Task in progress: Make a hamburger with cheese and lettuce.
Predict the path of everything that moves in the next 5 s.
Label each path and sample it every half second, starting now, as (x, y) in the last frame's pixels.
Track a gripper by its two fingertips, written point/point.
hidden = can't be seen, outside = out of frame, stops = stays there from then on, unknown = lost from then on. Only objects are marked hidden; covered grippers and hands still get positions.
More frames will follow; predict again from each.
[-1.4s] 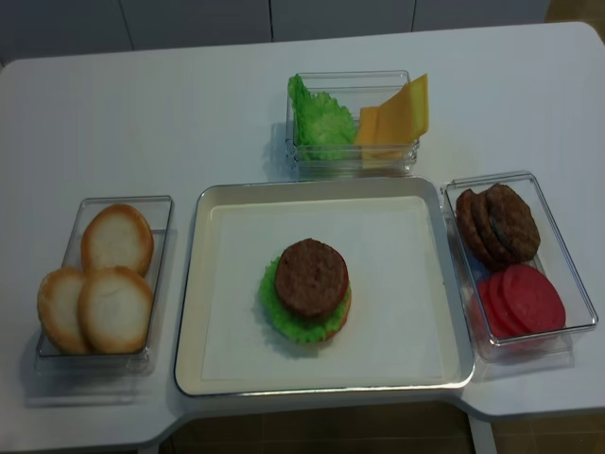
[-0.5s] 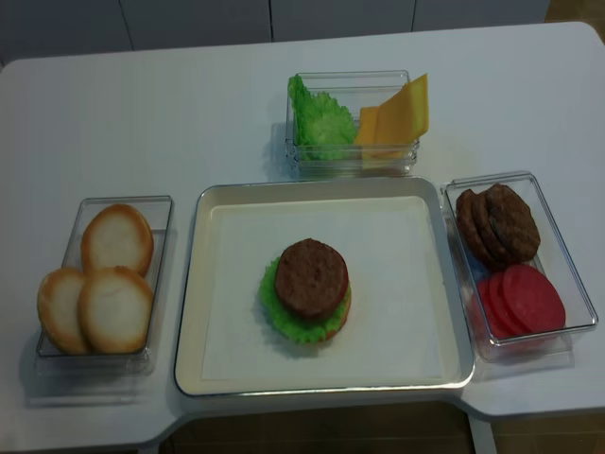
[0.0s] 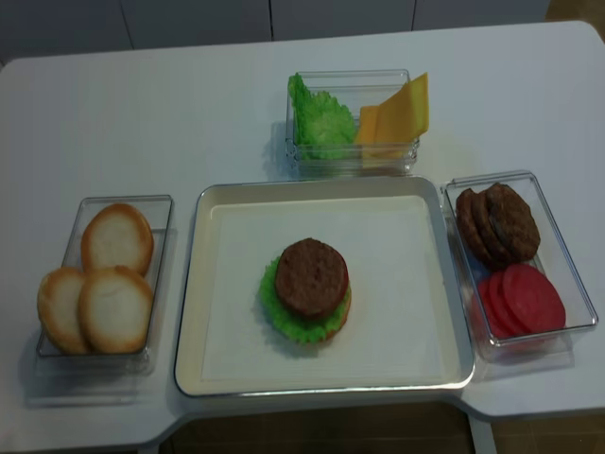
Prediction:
yellow cheese slice: (415, 117) (415, 117) (415, 117) (415, 117) (415, 117) (415, 117) (417, 113) (422, 83) (428, 53) (420, 91) (403, 172)
black robot gripper: outside outside outside (459, 121)/(484, 127) (421, 94)/(449, 103) (412, 105)/(434, 111) (419, 102)/(425, 104) (425, 65)/(431, 66) (431, 27)/(437, 29) (423, 64)/(429, 66) (406, 149)/(411, 153)

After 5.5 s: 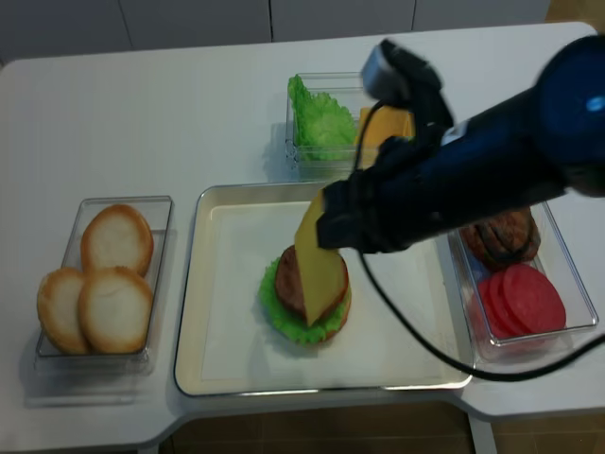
yellow cheese slice: (320, 257) (287, 275) (291, 265) (293, 268) (294, 279) (305, 282) (311, 281) (309, 281) stops
black robot gripper: (319, 243)/(324, 246) (284, 261)/(289, 263) (289, 244)/(295, 246) (297, 246)/(302, 248) (306, 261)/(312, 263) (323, 268)/(328, 270) (327, 268)/(333, 270) (321, 266)/(330, 269) (315, 262)/(331, 267) (311, 258)/(333, 265) (381, 240)/(408, 255)

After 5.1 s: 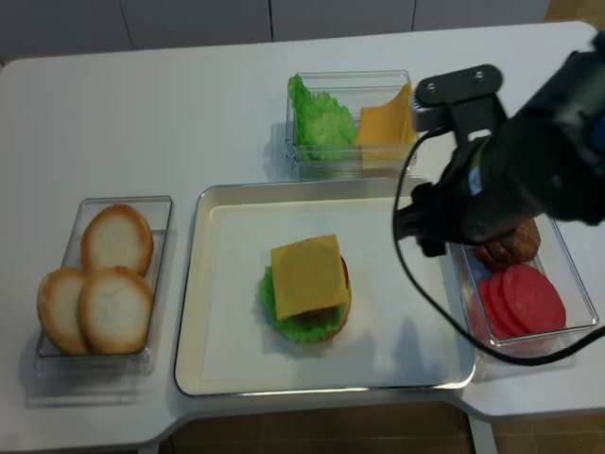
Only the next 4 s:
black robot gripper: (401, 236)/(429, 254) (511, 244)/(540, 248) (564, 308)/(582, 316) (594, 344)/(603, 354) outside outside outside outside outside

